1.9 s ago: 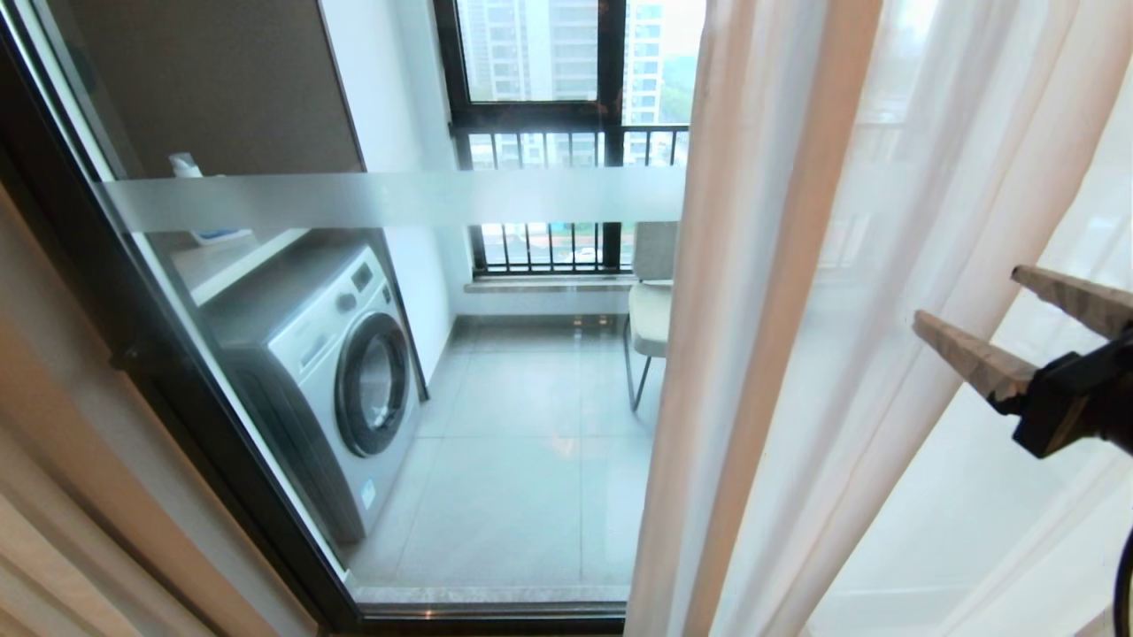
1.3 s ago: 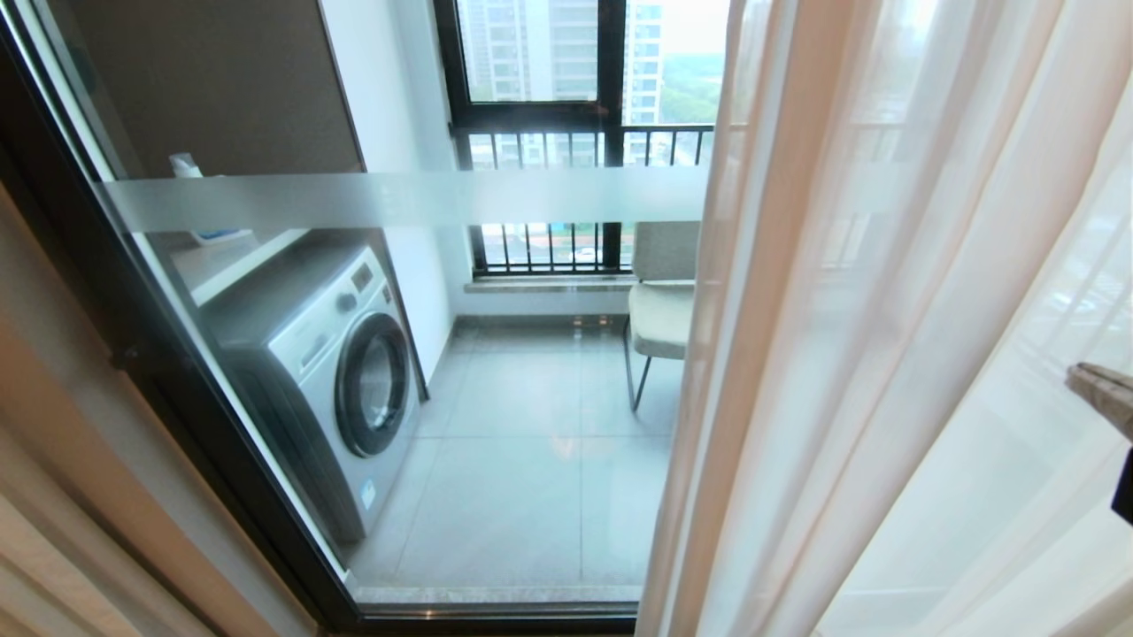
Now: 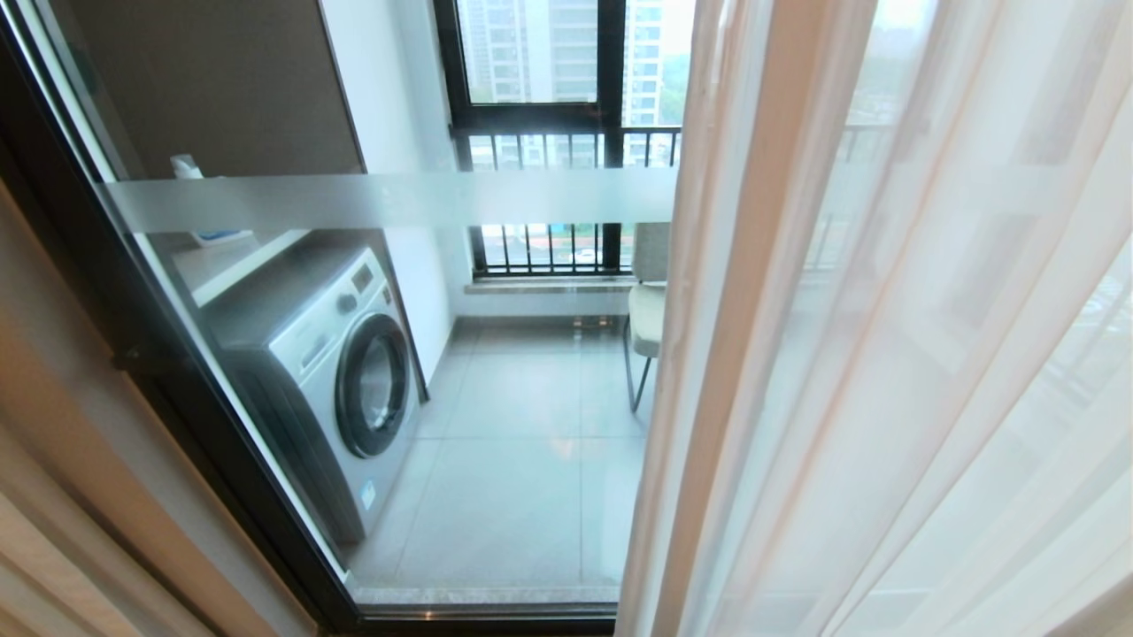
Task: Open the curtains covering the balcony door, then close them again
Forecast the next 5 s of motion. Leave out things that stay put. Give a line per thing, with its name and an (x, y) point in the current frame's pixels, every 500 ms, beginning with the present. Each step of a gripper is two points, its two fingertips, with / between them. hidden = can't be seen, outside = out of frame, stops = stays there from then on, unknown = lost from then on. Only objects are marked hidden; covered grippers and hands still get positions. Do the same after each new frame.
sheer white curtain panel: (74, 552) (74, 552) (74, 552) (74, 552) (74, 552) (74, 552) (78, 543) (90, 515) (103, 483) (112, 461) (117, 446)
sheer white curtain panel: (896, 326) (899, 326) (904, 326) (907, 326) (907, 326) (905, 326) (915, 329) (963, 349) (1002, 387) (1021, 425) (1030, 453)

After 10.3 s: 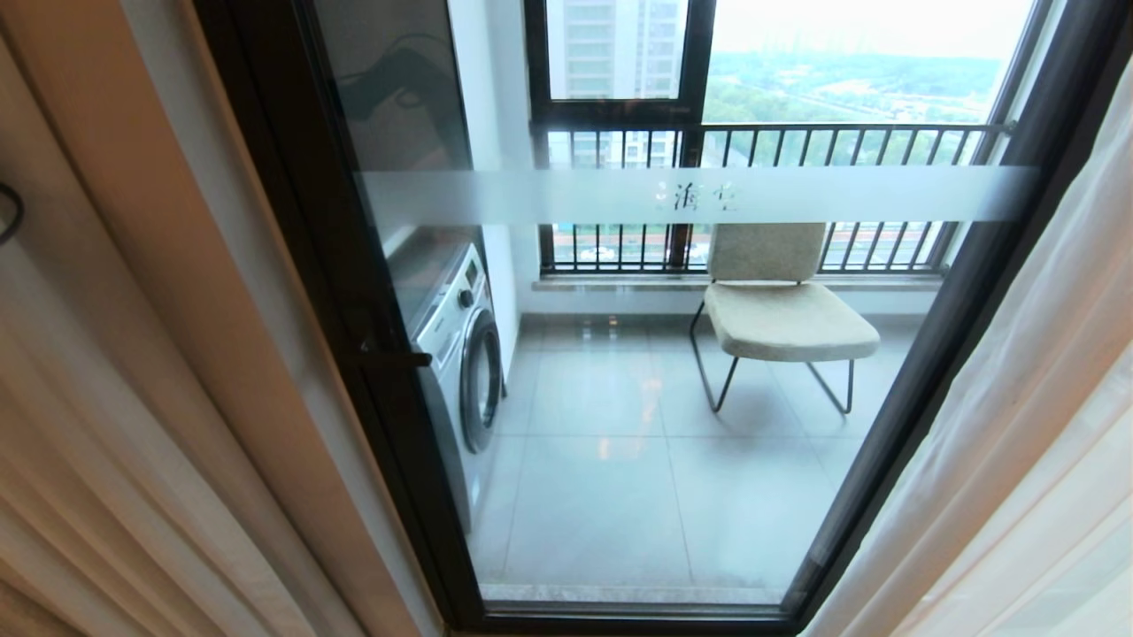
sheer white curtain panel: (117, 446) (117, 439) (119, 424) (129, 407) (143, 388) (175, 369) (193, 362) (194, 358) stops
sheer white curtain panel: (1030, 453) (1030, 453) (1030, 453) (1030, 453) (1030, 453) (1030, 453) (1030, 453) (1029, 451) (1022, 434) (1003, 391) (969, 362)
robot's left gripper: outside outside outside (13, 132)/(17, 131) (102, 111)/(106, 110) (179, 96)/(183, 95) (202, 92)/(206, 91) (213, 104)/(217, 103) (216, 111)/(220, 110) (222, 118)/(225, 117) (225, 120)/(228, 119)

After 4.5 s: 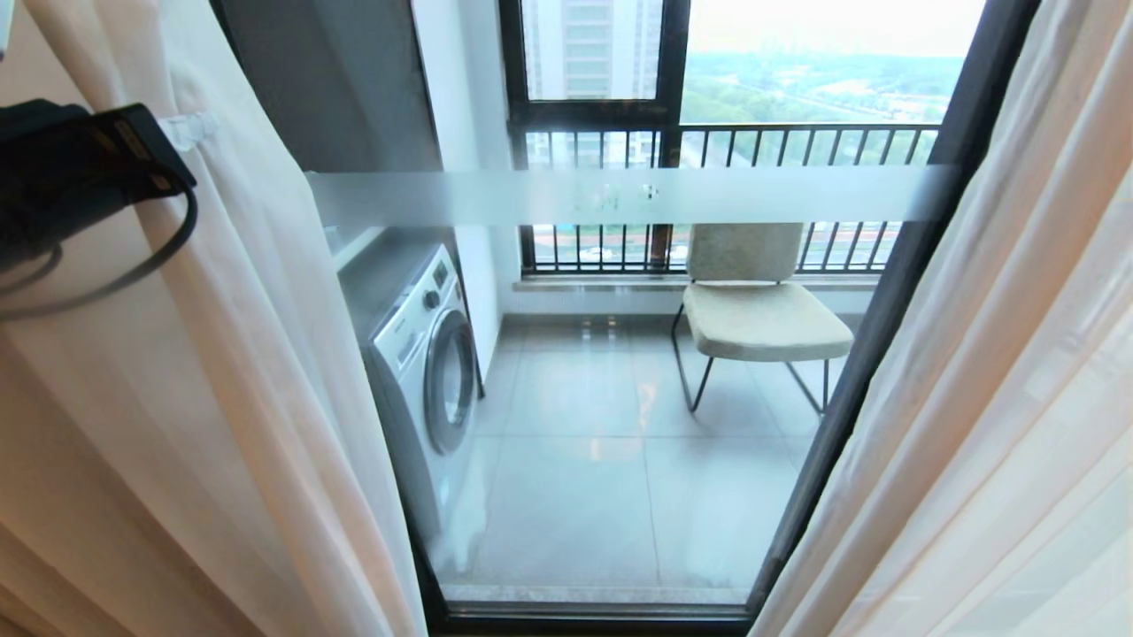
sheer white curtain panel: (188, 350) (192, 353) (197, 354) (201, 353) (203, 350) (205, 347) (200, 345) (201, 345) (199, 348) (201, 349) (226, 343)
sheer white curtain panel: (1006, 393) (971, 364) (931, 339) (881, 325) (833, 318) (785, 311) (732, 306) (721, 304) (721, 304) (720, 304) (751, 308)
robot's left gripper: (221, 118)/(224, 117) (225, 120)/(228, 119) (230, 123)/(233, 122) (235, 128)/(238, 127) (241, 132)/(244, 131) (243, 135)/(246, 134) (244, 136)/(248, 136) (248, 135)/(251, 134) (232, 111)/(235, 111) (197, 65)/(200, 64) (293, 34)/(296, 32)

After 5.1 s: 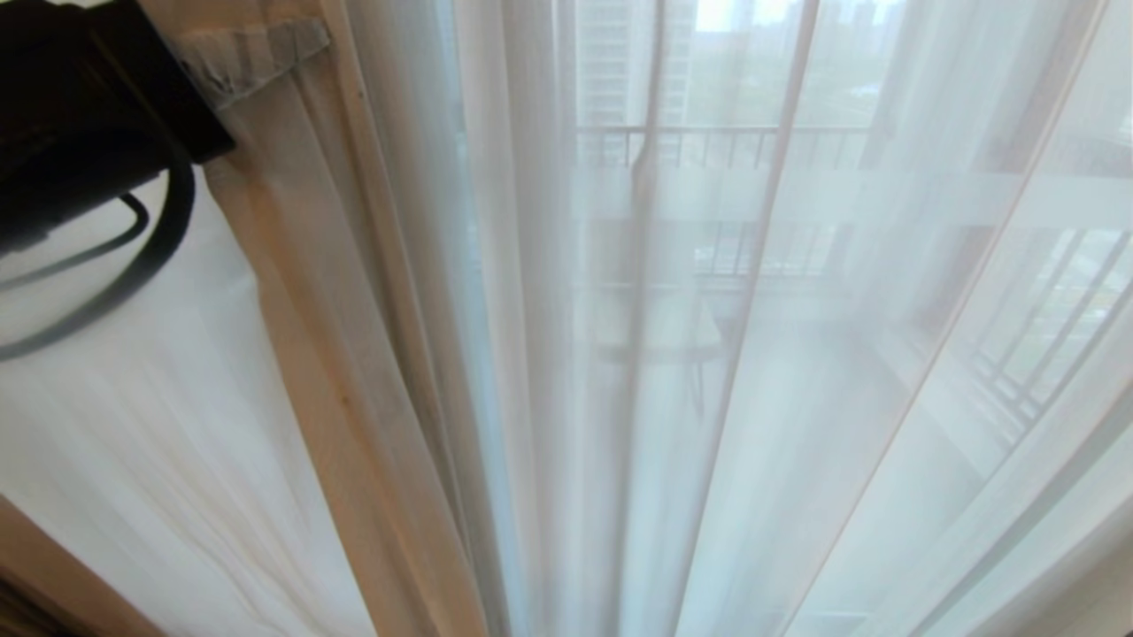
sheer white curtain panel: (234, 341) (278, 331) (305, 326) (308, 326) (310, 322) (367, 315) (404, 311) (431, 312) (454, 313) (436, 314) (418, 315)
sheer white curtain panel: (761, 310) (813, 314) (838, 316) (841, 317) (843, 318) (878, 322) (899, 326) (913, 326) (923, 325) (915, 324) (906, 322)
robot's left gripper: (329, 30)/(333, 29) (483, 9)/(487, 7) outside outside outside outside (883, 23)/(892, 22) (931, 16)/(940, 15) (982, 46)/(991, 45) (996, 75)/(1005, 75) (833, 47)/(839, 47)

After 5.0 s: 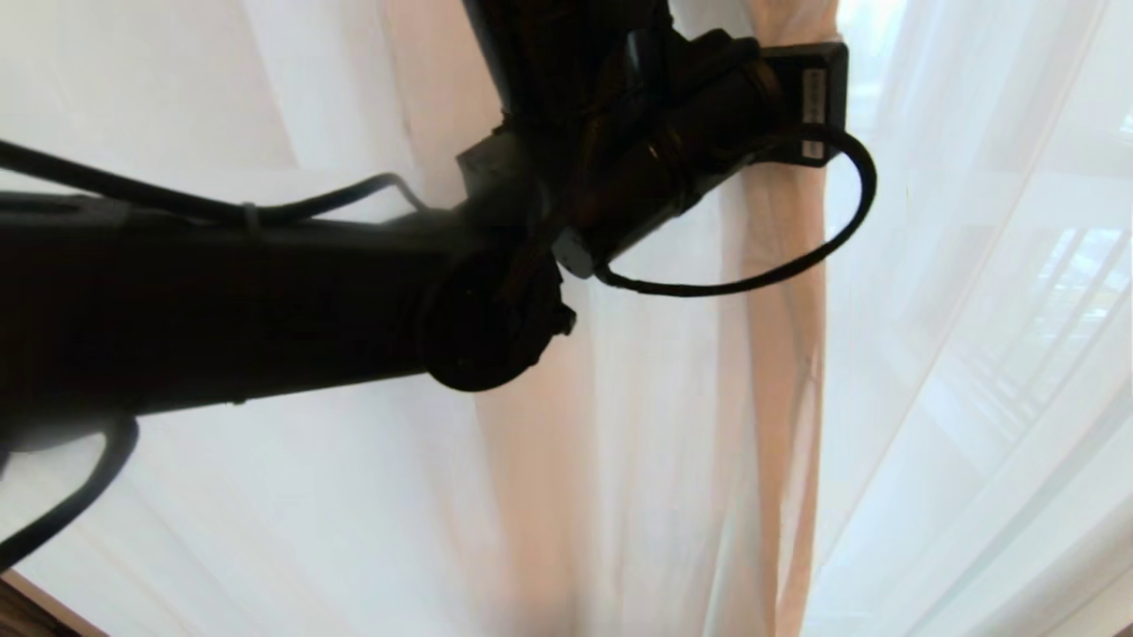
sheer white curtain panel: (418, 315) (361, 322) (307, 329) (269, 338) (256, 340) (249, 340) (236, 341) (220, 347) (204, 353) stops
sheer white curtain panel: (906, 322) (868, 318) (831, 314) (799, 310) (787, 310) (780, 310) (767, 309) (750, 308) (732, 306) stops
robot's left gripper: (833, 47)/(839, 47) (627, 29)/(631, 28) (493, 76)/(497, 76) (371, 124)/(374, 124) (356, 138)/(359, 137) (339, 150)/(385, 144) (311, 175)/(385, 167) (248, 193)/(342, 182) (167, 224)/(273, 212) (163, 254)/(189, 252) (157, 277)/(160, 276)

